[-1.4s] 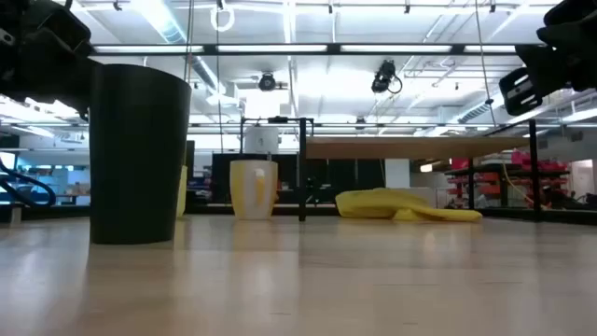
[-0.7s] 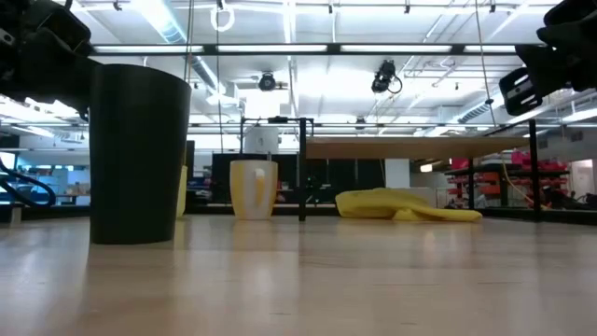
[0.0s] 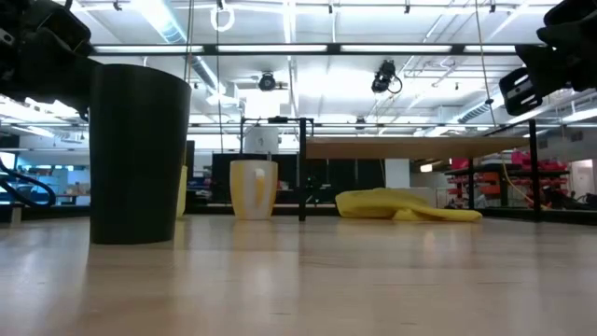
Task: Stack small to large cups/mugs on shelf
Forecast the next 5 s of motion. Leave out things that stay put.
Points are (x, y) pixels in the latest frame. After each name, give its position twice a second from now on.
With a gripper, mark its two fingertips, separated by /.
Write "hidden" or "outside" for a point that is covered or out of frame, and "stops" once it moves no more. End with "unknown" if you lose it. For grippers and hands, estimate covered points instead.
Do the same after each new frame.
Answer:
robot's left gripper: (119, 80)/(116, 77) (119, 79)/(116, 77) (120, 76)/(117, 73) (129, 31)/(125, 27) (127, 11)/(124, 8) (128, 12)/(124, 7) (137, 21)/(135, 17) (123, 13)/(121, 10) (114, 79)/(113, 75) (57, 104)/(57, 100) (52, 158)/(53, 154)
robot's right gripper: (537, 38)/(516, 53) (537, 38)/(516, 53) (536, 23)/(515, 40) outside outside outside outside outside (266, 7)/(278, 31) (221, 49)/(234, 68) (209, 68)/(222, 86)

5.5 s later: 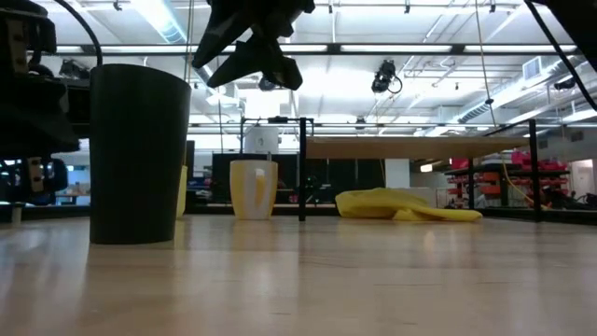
tall dark green cup: (139, 154) (139, 154) (164, 152) (221, 152) (261, 153) (274, 154) (285, 155) (298, 156) (338, 106) (378, 57) (400, 55)
robot's left gripper: (73, 147)/(73, 144) (94, 159)/(92, 143) (119, 172)/(118, 149) (163, 180)/(163, 158) (213, 181)/(216, 159) (223, 177)/(225, 156) (231, 177)/(234, 159) (231, 177)/(234, 160) (231, 176)/(234, 160) (231, 176)/(234, 161) (238, 174)/(241, 161)
robot's right gripper: (199, 64)/(213, 83) (198, 64)/(213, 83) (216, 75)/(230, 93) (259, 85)/(271, 100) (296, 94)/(304, 103) (297, 103)/(304, 110) (315, 123)/(321, 129) (318, 124)/(322, 129) (348, 107)/(349, 108) (406, 36)/(406, 36) (412, 43)/(412, 43)

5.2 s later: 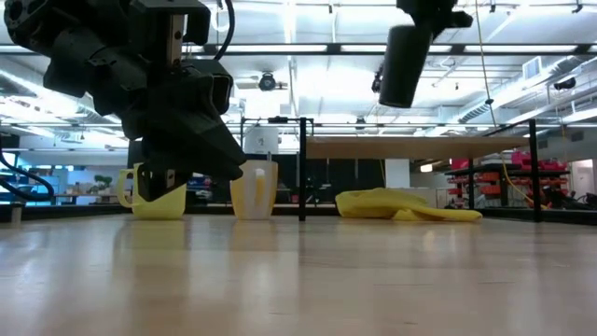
tall dark green cup: (404, 66) (421, 82) (444, 98) (457, 106) stops
robot's left gripper: (238, 174)/(241, 162) (239, 174)/(242, 162) (245, 175)/(248, 164) (255, 177)/(258, 169) (255, 177)/(258, 169) (255, 177)/(258, 169) (255, 177)/(258, 169) (256, 177)/(258, 169) (264, 170)/(267, 163) (274, 113)/(275, 109) (261, 51)/(262, 50)
robot's right gripper: (419, 57)/(419, 57) (442, 75)/(442, 75) (458, 93)/(458, 93) (471, 91)/(472, 91) (470, 94)/(472, 94) (467, 95)/(475, 95) (464, 80)/(474, 81) (470, 42)/(481, 47) (467, 4)/(475, 14) (424, 9)/(429, 21) (390, 17)/(393, 27)

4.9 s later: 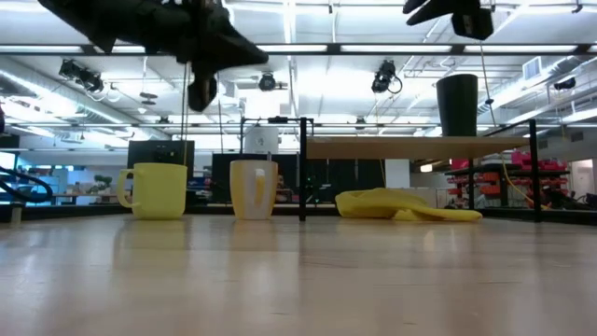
plain yellow mug: (155, 191) (155, 191) (155, 191) (155, 191) (156, 191) (167, 191) (193, 190) (223, 189) (255, 188) (286, 187) (286, 187)
robot's left gripper: (267, 57)/(267, 56) (219, 99)/(220, 98) (174, 140)/(175, 139) (156, 155)/(156, 155) (158, 174)/(158, 174) (164, 176)/(166, 175) (173, 178)/(175, 177) (214, 191)/(215, 190) (246, 181)/(247, 179) (249, 167)/(249, 166) (258, 161)/(258, 161)
robot's right gripper: (402, 15)/(406, 25) (361, 39)/(362, 42) (343, 71)/(343, 71) (334, 66)/(335, 66) (330, 64)/(330, 64) (328, 71)/(328, 71) (328, 80)/(328, 80) (334, 84)/(334, 84) (340, 89)/(340, 89) (352, 95)/(352, 95) (357, 92)/(358, 93)

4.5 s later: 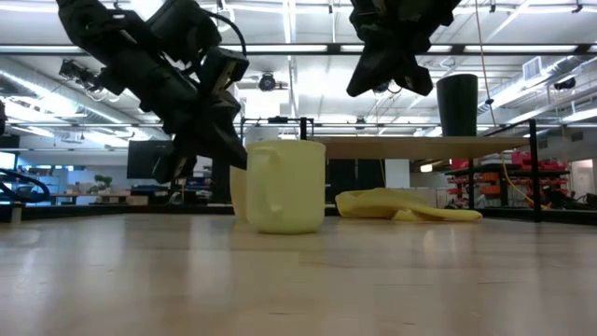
yellow and white mug: (254, 189) (254, 189) (254, 189) (254, 189) (254, 189) (255, 189) (255, 189) (254, 189) (254, 189) (261, 189) (268, 189)
robot's left gripper: (249, 167)/(249, 166) (258, 161)/(258, 161) (235, 122)/(235, 122) (214, 152)/(214, 152) (234, 179)/(234, 179) (262, 179)/(263, 179) (261, 176)/(262, 175) (256, 173)/(257, 172) (253, 176)/(254, 176) (260, 177)/(261, 176) (266, 178)/(267, 178)
robot's right gripper: (352, 95)/(352, 95) (357, 92)/(358, 93) (359, 88)/(360, 89) (344, 85)/(344, 86) (343, 84)/(343, 85) (347, 89)/(347, 89) (352, 93)/(352, 94) (352, 92)/(353, 92) (351, 93)/(351, 93) (337, 107)/(338, 109) (310, 150)/(313, 153)

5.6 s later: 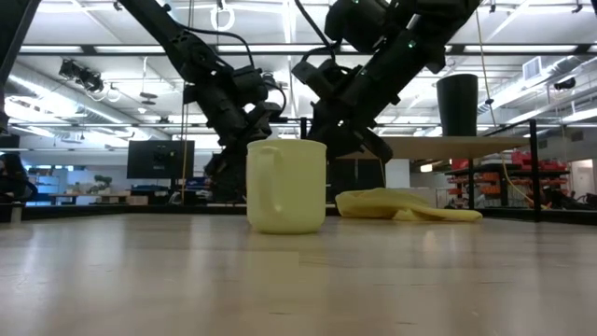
robot's left gripper: (268, 179)/(268, 179) (270, 179)/(270, 179) (272, 179)/(273, 179) (276, 178)/(278, 177) (276, 179)/(277, 178) (272, 182)/(273, 181) (201, 203)/(201, 202) (208, 172)/(208, 172) (224, 175)/(224, 174) (251, 184)/(252, 183) (271, 179)/(272, 178)
robot's right gripper: (301, 161)/(308, 166) (301, 161)/(307, 166) (299, 160)/(305, 165) (301, 161)/(307, 167) (313, 142)/(319, 146) (327, 152)/(329, 154) (356, 180)/(357, 181) (350, 180)/(350, 180) (337, 176)/(337, 176) (327, 173)/(327, 173) (325, 169)/(325, 169)

